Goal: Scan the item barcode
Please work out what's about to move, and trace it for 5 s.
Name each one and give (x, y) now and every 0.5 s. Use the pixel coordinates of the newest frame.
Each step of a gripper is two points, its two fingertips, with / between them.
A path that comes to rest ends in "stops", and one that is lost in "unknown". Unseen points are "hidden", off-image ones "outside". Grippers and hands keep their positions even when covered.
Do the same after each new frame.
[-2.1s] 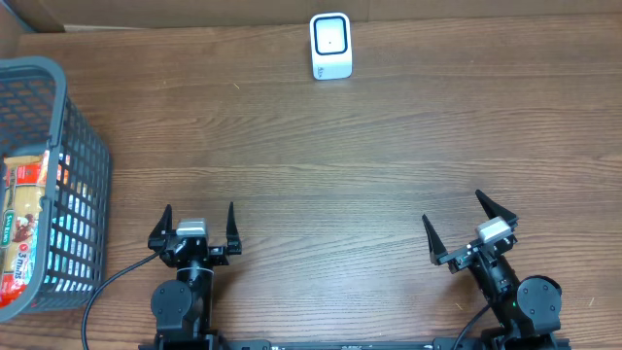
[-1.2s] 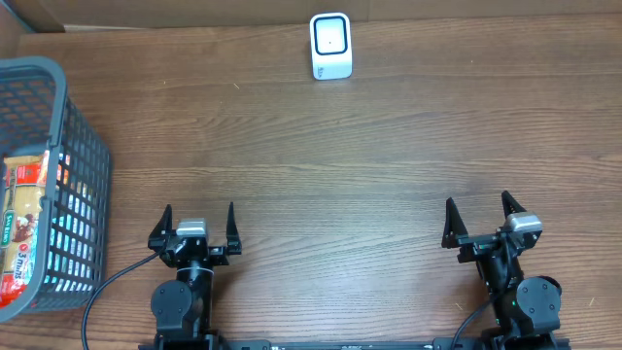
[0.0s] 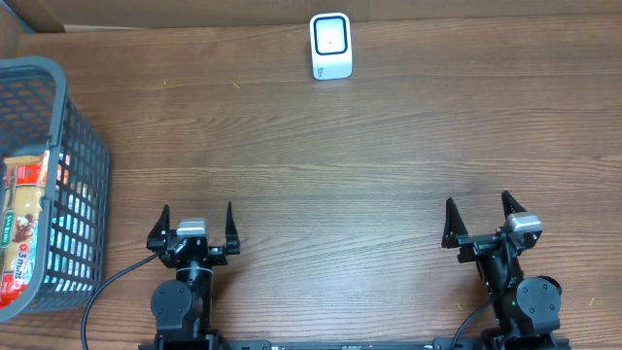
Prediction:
robot's left gripper: (171, 207)/(224, 205) (171, 207)/(224, 205) (165, 205)/(220, 202) (154, 187)/(214, 186) (143, 166)/(207, 162) (155, 137)/(215, 128) outside/(36, 132) outside outside/(11, 210) (5, 249)/(42, 215) (25, 254)/(63, 230)

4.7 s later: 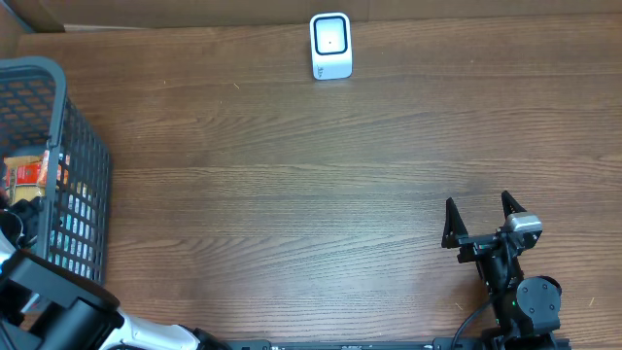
teal packet: (54, 238) (54, 238) (54, 238) (54, 238) (54, 238) (54, 238) (54, 238) (54, 236) (52, 233) hidden (133, 58)
robot's left gripper: (17, 253)/(55, 224) (33, 253)/(65, 232) (53, 244)/(53, 244) (39, 232)/(39, 232) (17, 223)/(45, 203) (30, 232)/(64, 214) (40, 235)/(72, 220) (61, 234)/(70, 229) (44, 212)/(45, 211) outside (140, 23)/(142, 22)

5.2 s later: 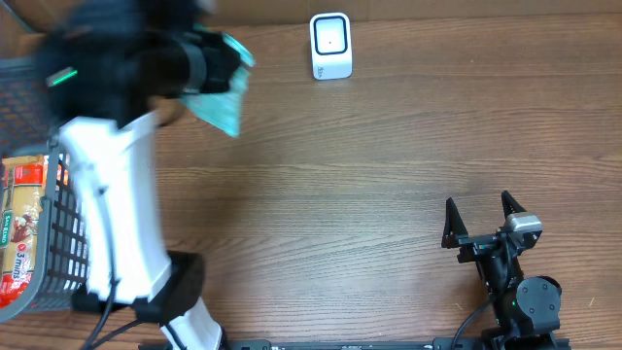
teal packet: (216, 82) (253, 123) (291, 165) (313, 190) stops
robot's left gripper: (230, 61)/(232, 61) (305, 141)/(307, 141) (308, 169)/(328, 163) (290, 156)/(322, 150) (129, 80)/(172, 57) outside outside (17, 199)/(48, 172) (38, 215)/(78, 193) (59, 227)/(98, 209) (86, 223)/(87, 222)

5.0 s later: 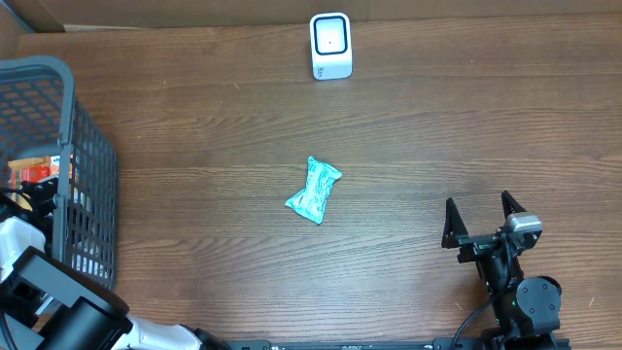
white tube with gold cap: (84, 230) (23, 198) (8, 122) (131, 146) (254, 170) (280, 186) stops
robot's left gripper: (86, 223)/(87, 222) (35, 192)/(35, 192) outside (226, 81)/(227, 81) (285, 156)/(285, 156) (264, 174)/(306, 172) (188, 54)/(245, 42) outside/(31, 87) outside/(4, 112) (24, 162)/(58, 144) (51, 169)/(77, 161)

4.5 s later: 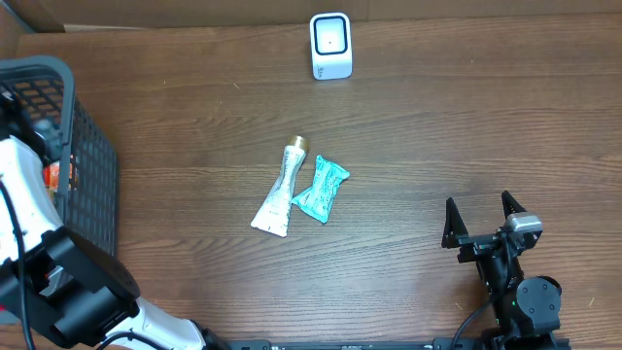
small orange packet: (62, 172) (61, 172) (61, 172) (60, 172) (60, 172) (59, 172) hidden hidden hidden hidden (221, 137)
robot's left gripper: (24, 162)/(58, 144) (51, 169)/(77, 161) (42, 170)/(71, 160) (47, 152)/(76, 135) (45, 152)/(74, 137) (51, 174)/(81, 157) (62, 179)/(88, 166) (73, 176)/(79, 173) outside (131, 101)/(143, 99) (229, 148)/(242, 148)

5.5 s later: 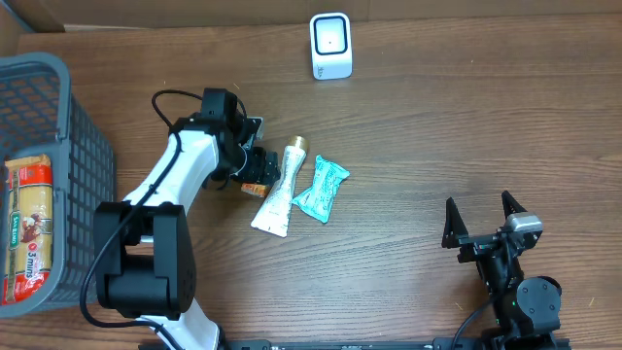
robot's left gripper: (242, 172)/(275, 175) (114, 43)/(181, 42) outside outside outside/(19, 188) (5, 224)/(57, 205) (21, 232)/(68, 214) (15, 230)/(50, 217) (28, 221)/(30, 220) (7, 183)/(7, 183) outside

